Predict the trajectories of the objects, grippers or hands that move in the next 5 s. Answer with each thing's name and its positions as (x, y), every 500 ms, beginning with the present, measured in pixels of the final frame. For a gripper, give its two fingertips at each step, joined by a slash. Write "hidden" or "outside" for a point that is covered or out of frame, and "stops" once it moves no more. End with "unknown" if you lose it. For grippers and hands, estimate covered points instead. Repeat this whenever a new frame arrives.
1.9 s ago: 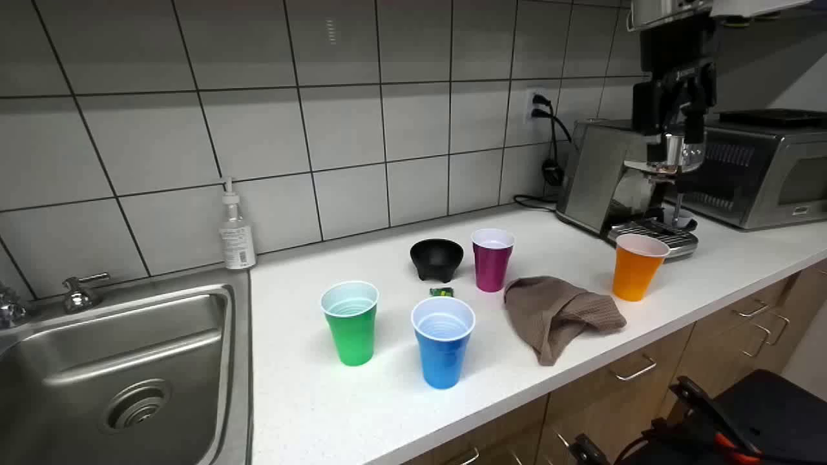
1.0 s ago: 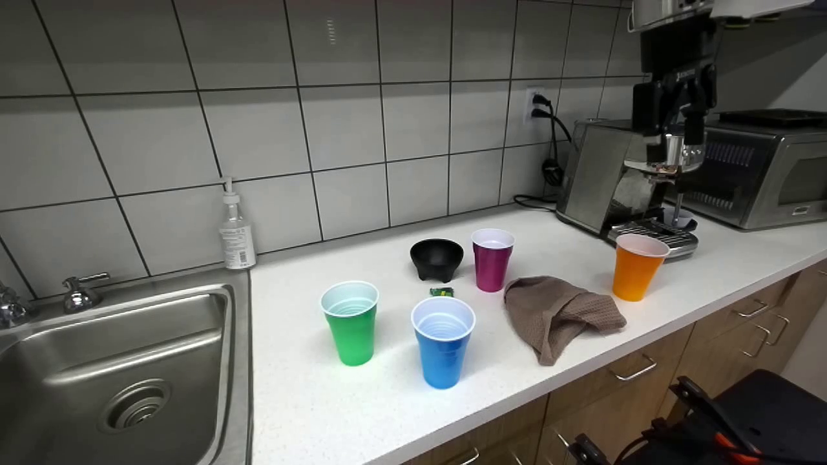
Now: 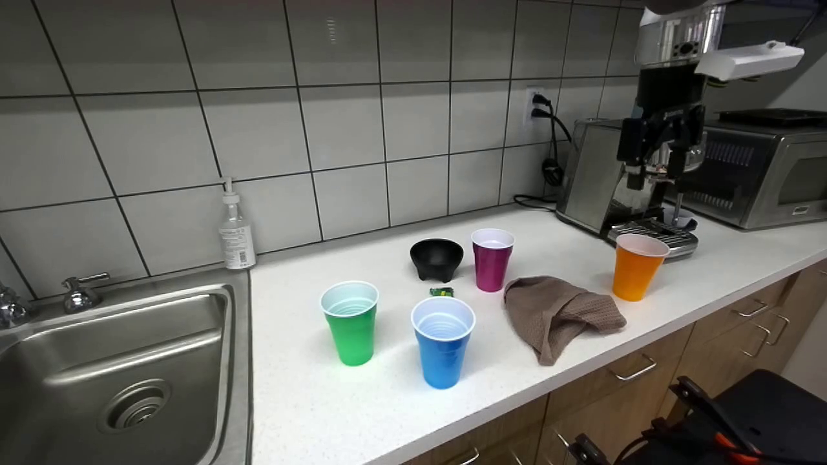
gripper: (672, 175)/(639, 188) (666, 194)/(631, 204) (662, 212)/(627, 223) (658, 236)/(624, 248) (651, 246)/(618, 259) (647, 252)/(615, 265) (649, 255)/(617, 268) (648, 255)/(616, 268) (647, 255)/(615, 268) (642, 252)/(611, 265) (634, 259)/(617, 267)

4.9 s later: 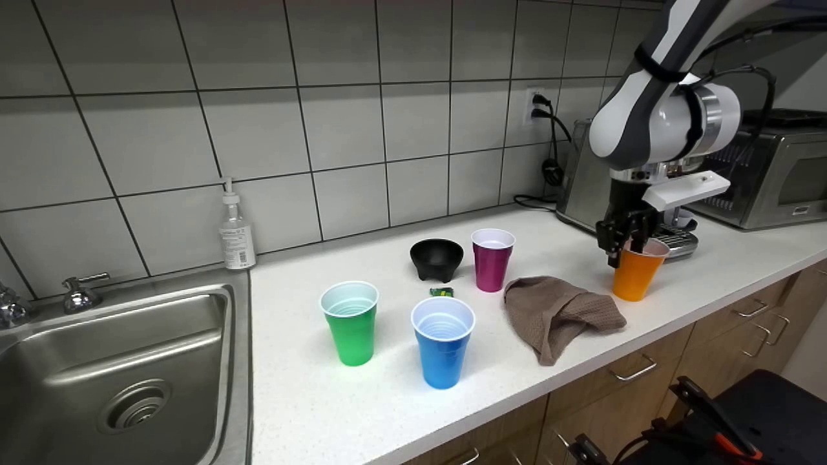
orange plastic cup: (638, 267) (637, 261) (633, 253) (616, 233) (598, 213) (577, 201) (565, 199) (555, 199) (550, 201) (539, 201) (526, 202)
gripper: (635, 258)/(615, 267) (625, 263)/(624, 264) (624, 248)/(622, 249) (613, 230)/(612, 231) (590, 209)/(589, 210) (569, 196)/(568, 197) (557, 194)/(556, 195) (546, 193)/(545, 194) (540, 195)/(539, 195) (528, 196)/(526, 197) (515, 196)/(514, 196)

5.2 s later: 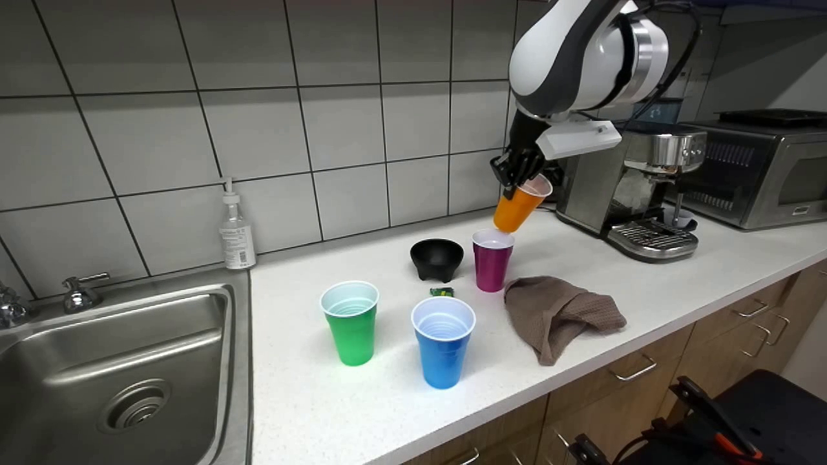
orange plastic cup: (521, 203) (508, 205) (501, 207) (496, 208) (496, 211) (500, 214) (503, 217) (507, 219) (508, 220) (507, 224) (505, 231)
gripper: (509, 197)/(508, 197) (495, 198)/(494, 199) (485, 202)/(483, 202) (481, 203)/(479, 204) (481, 204)/(480, 205) (486, 203)/(485, 204) (492, 210)/(491, 210) (495, 213)/(494, 214) (496, 213)/(495, 213) (495, 218)/(493, 219) (493, 230)/(492, 231)

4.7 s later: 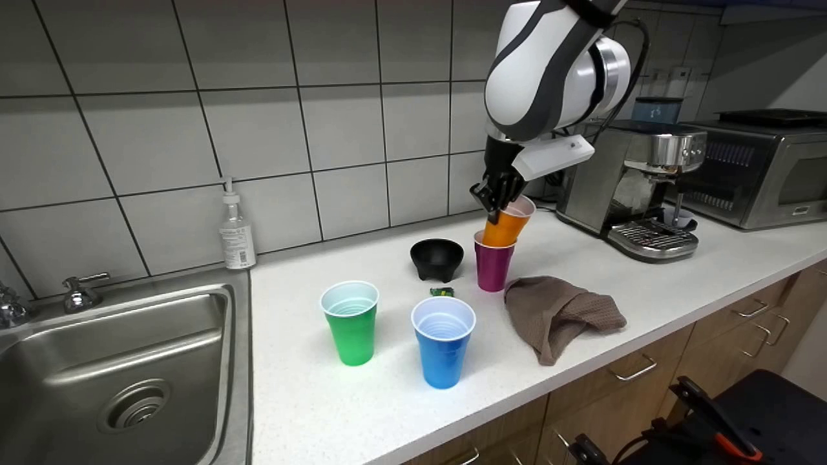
orange plastic cup: (507, 226) (504, 233) (502, 241) (500, 246) (498, 251) stops
gripper: (494, 221)/(493, 222) (493, 234)/(491, 235) (489, 241)/(488, 242) (487, 244)/(485, 245) (491, 238)/(478, 246) (499, 226)/(470, 243) (506, 220)/(475, 236) (507, 221)/(476, 236) (507, 221)/(476, 236) (495, 224)/(465, 241) (488, 223)/(455, 241)

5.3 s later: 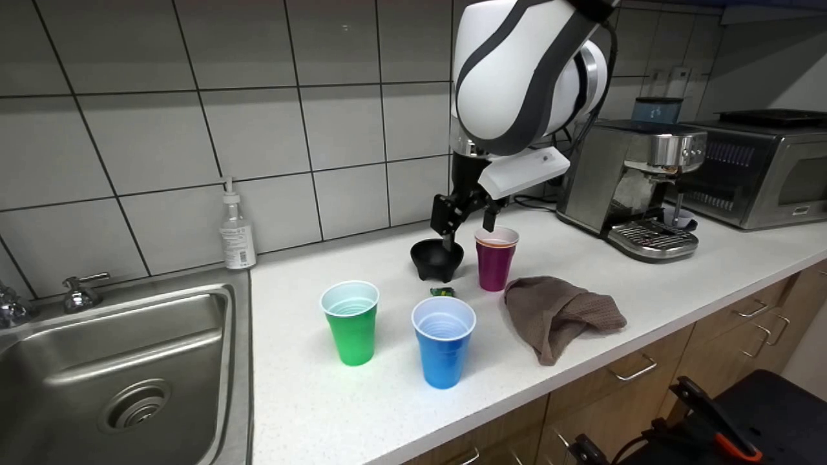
gripper: (485, 229)/(450, 248) (484, 230)/(450, 249) (484, 230)/(450, 249) (484, 230)/(450, 249) (484, 234)/(449, 254) (480, 249)/(443, 269) (486, 256)/(447, 277) (490, 266)/(452, 290) (487, 277)/(450, 303) (485, 286)/(447, 313) (483, 296)/(445, 322)

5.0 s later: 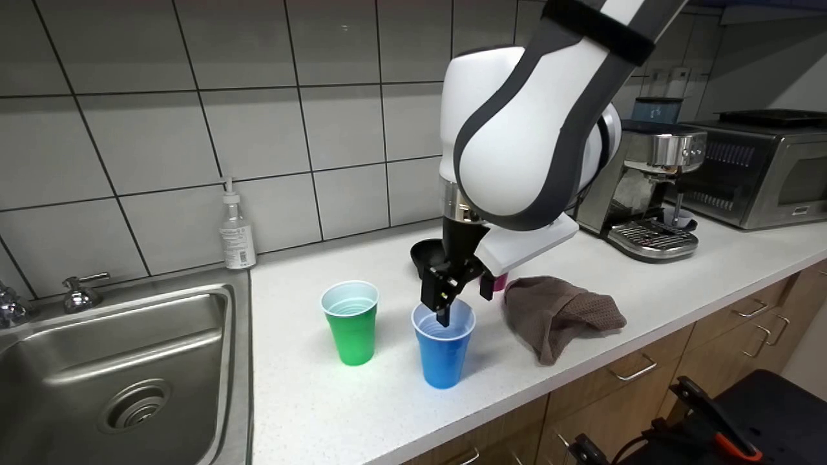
blue plastic cup: (443, 340) (443, 340) (443, 340) (431, 331) (425, 296) (437, 266) (449, 237) (460, 215) (468, 201) (479, 197) (486, 195)
gripper: (483, 296)/(445, 322) (472, 312)/(455, 324) (463, 318)/(462, 319) (453, 311)/(451, 312) (448, 279)/(446, 280) (463, 249)/(461, 250) (470, 224)/(468, 225) (483, 204)/(481, 204) (488, 187)/(486, 188) (499, 182)/(497, 182) (513, 186)/(511, 186)

